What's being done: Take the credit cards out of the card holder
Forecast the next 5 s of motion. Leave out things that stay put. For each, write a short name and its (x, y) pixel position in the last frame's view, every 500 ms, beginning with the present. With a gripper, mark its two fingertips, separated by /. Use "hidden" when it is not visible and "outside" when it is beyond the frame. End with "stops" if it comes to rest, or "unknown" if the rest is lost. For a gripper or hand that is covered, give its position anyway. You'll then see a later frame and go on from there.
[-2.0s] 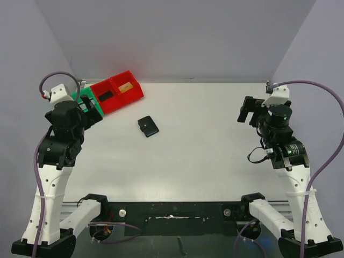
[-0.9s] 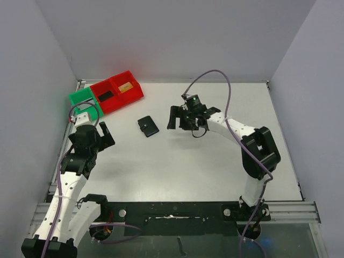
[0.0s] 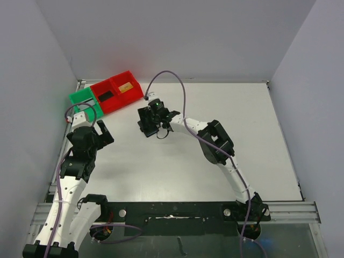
black card holder: (148, 126) (159, 140) (187, 170) stops
green and red bin set: (107, 95) (107, 95) (107, 95) (107, 95) (107, 95) (107, 95) (107, 95) (108, 96) (125, 109) (136, 118) (157, 127)
robot's left gripper: (90, 140)/(108, 132) (91, 140)/(108, 133) (92, 140)/(110, 132) (104, 114)/(118, 107) (111, 94)/(123, 89) (116, 93)/(123, 90) (117, 96)/(122, 94) (120, 99)/(122, 98) (136, 114)/(139, 114) (148, 124)/(150, 123) (168, 132)/(171, 132)
robot's right gripper: (142, 123)/(155, 118) (155, 136)/(165, 134) (182, 162)/(197, 160) (190, 147)/(208, 145) (203, 148)/(220, 150) (204, 153)/(221, 154) (201, 157)/(218, 156) (200, 156)/(217, 155) (198, 149)/(214, 150) (205, 149)/(220, 150) (214, 149)/(227, 151)

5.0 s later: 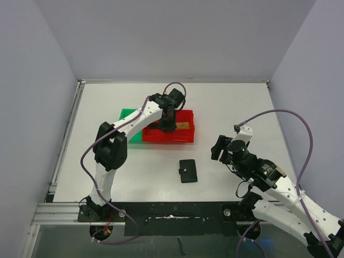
green and red bin set: (156, 126) (165, 130) (173, 132) (177, 132) stops
robot's left gripper: (167, 132)/(170, 132) (178, 138)/(180, 137) (186, 140)/(189, 139) (191, 140)/(201, 138) (184, 130)/(197, 129) (149, 151)/(160, 148) (150, 161)/(161, 158) (171, 167)/(181, 168) (175, 172)/(182, 173) (172, 169)/(181, 170) (162, 164)/(171, 164)
robot's right gripper: (213, 149)/(226, 151) (219, 150)/(232, 153) (220, 151)/(233, 155) (223, 154)/(238, 160) (213, 153)/(227, 159) (197, 165)/(207, 169) (189, 168)/(193, 169) (187, 171)/(189, 171) stops

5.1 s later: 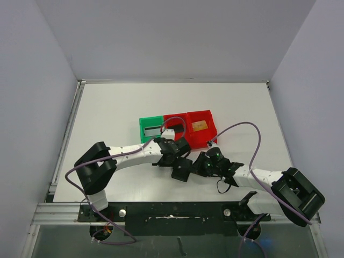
black card holder: (182, 169) (182, 169) (180, 168) (174, 166) (174, 166) (175, 167) (175, 168) (178, 171) (180, 172) stops
robot's left gripper: (159, 163)/(168, 163) (170, 165)/(180, 167) (173, 164)/(184, 167) (164, 161)/(173, 163) (170, 163)/(174, 164) (172, 165)/(175, 166) (168, 163)/(173, 164) (155, 163)/(165, 164) (171, 164)/(183, 166) (167, 166)/(173, 167) (172, 168)/(172, 168)
robot's right gripper: (189, 170)/(190, 170) (189, 170)/(190, 170) (190, 170)/(190, 170) (194, 172)/(194, 172) (185, 166)/(189, 169) (181, 162)/(181, 162) (183, 163)/(183, 163) (187, 166)/(187, 166) (187, 167)/(188, 167) (188, 167)/(188, 167) (187, 167)/(191, 169)

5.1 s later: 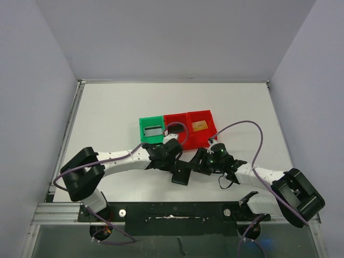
black card holder: (182, 173) (183, 173) (185, 172) (188, 177) (179, 178) stops
robot's left gripper: (172, 168)/(172, 168) (176, 167)/(176, 167) (182, 166)/(182, 166) (173, 175)/(173, 175) (157, 176)/(157, 176) (158, 182)/(158, 182) (157, 183)/(157, 183) (158, 183)/(158, 183) (159, 182)/(159, 182) stops
robot's right gripper: (187, 166)/(193, 169) (187, 162)/(195, 166) (189, 161)/(199, 166) (193, 165)/(203, 169) (186, 164)/(195, 167) (181, 171)/(189, 175) (175, 168)/(184, 172) (183, 170)/(193, 176) (180, 173)/(188, 177) (182, 169)/(191, 173) (185, 176)/(194, 180)

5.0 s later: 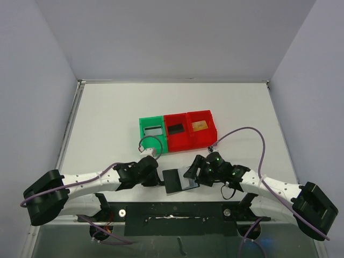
robot's left gripper: (160, 182)/(160, 182) (163, 182)/(163, 182) (162, 181)/(162, 181) (160, 180)/(169, 177) (165, 179)/(175, 177) (168, 178)/(171, 178) (168, 180)/(170, 180) stops
robot's right gripper: (185, 176)/(194, 181) (178, 174)/(184, 177) (165, 173)/(172, 176) (172, 176)/(176, 178) (178, 173)/(180, 174) (188, 167)/(193, 169) (188, 173)/(194, 174) (189, 173)/(196, 174) (188, 176)/(195, 177) (182, 176)/(188, 177) (186, 175)/(194, 175)

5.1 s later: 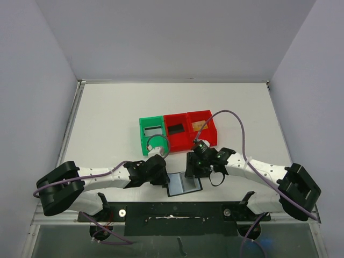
robot's left gripper: (169, 181)/(170, 181) (169, 181)/(169, 181) (169, 180)/(170, 180) (169, 180)/(170, 180) (162, 178)/(167, 178) (172, 168)/(178, 167) (177, 177)/(183, 176) (181, 175)/(187, 172) (182, 176)/(187, 174) (181, 178)/(186, 175) (179, 178)/(184, 176)
robot's right gripper: (186, 176)/(194, 176) (185, 179)/(192, 179) (180, 174)/(186, 175) (173, 177)/(179, 178) (179, 169)/(186, 171) (184, 168)/(191, 171) (191, 166)/(197, 169) (191, 165)/(196, 167) (193, 169)/(196, 171) (191, 172)/(194, 173) (191, 176)/(193, 177)

